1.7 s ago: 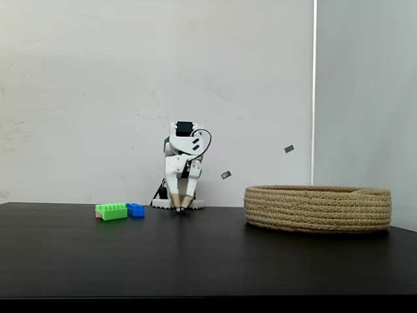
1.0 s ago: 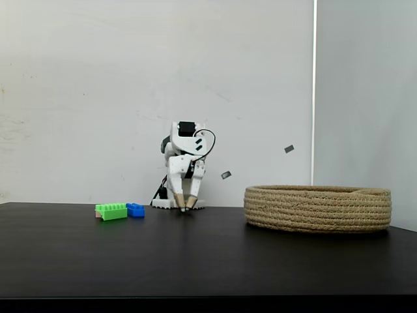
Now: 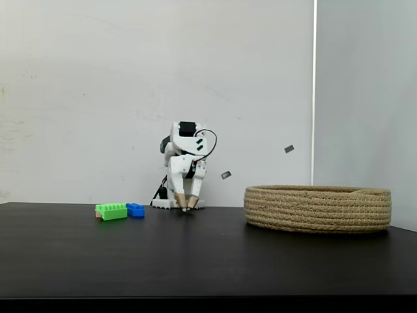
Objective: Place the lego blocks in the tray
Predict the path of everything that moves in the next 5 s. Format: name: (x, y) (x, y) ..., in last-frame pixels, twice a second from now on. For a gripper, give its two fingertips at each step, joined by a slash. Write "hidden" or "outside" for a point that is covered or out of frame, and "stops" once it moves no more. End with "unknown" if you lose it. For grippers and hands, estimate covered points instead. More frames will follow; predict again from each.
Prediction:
blue lego block: (135, 210) (135, 210) (135, 210) (135, 210) (135, 210) (133, 210) (135, 195) (183, 151) (245, 116) hidden hidden
gripper: (189, 208)/(189, 208) (182, 188)/(181, 184) (160, 178)/(158, 175) (139, 182)/(137, 180) (124, 195)/(124, 193) (128, 209)/(127, 208) (131, 210)/(131, 209) (177, 143)/(177, 139) (275, 136)/(277, 131) (292, 161)/(306, 148) (218, 158)/(223, 146)

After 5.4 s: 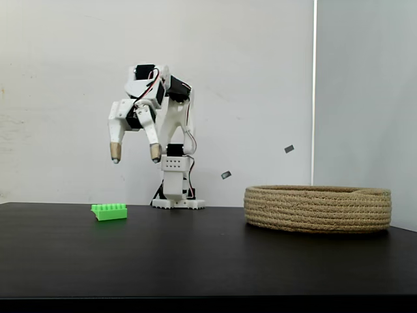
green lego block: (109, 211) (109, 211) (109, 211) (109, 212) (153, 179) (198, 146) (262, 131) (295, 158) hidden hidden hidden
gripper: (127, 166)/(114, 155) (105, 195)/(86, 189) (107, 208)/(88, 205) (110, 215)/(94, 213) (109, 217)/(104, 217) (133, 159)/(131, 155) (269, 138)/(272, 133) (293, 159)/(306, 143) (203, 147)/(201, 127) (110, 183)/(97, 176) (100, 190)/(90, 186)

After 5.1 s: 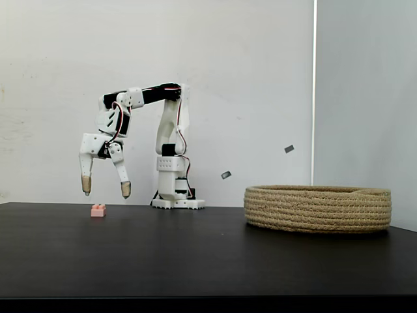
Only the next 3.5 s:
pink lego block: (98, 211) (96, 211) (95, 211) (100, 200) (177, 139) (270, 154) hidden hidden
gripper: (97, 194)/(87, 190) (94, 205)/(85, 203) (100, 215)/(96, 214) (100, 213)/(98, 212) (165, 134)/(164, 129) (284, 128)/(286, 123) (281, 150)/(291, 131) (195, 158)/(195, 157)

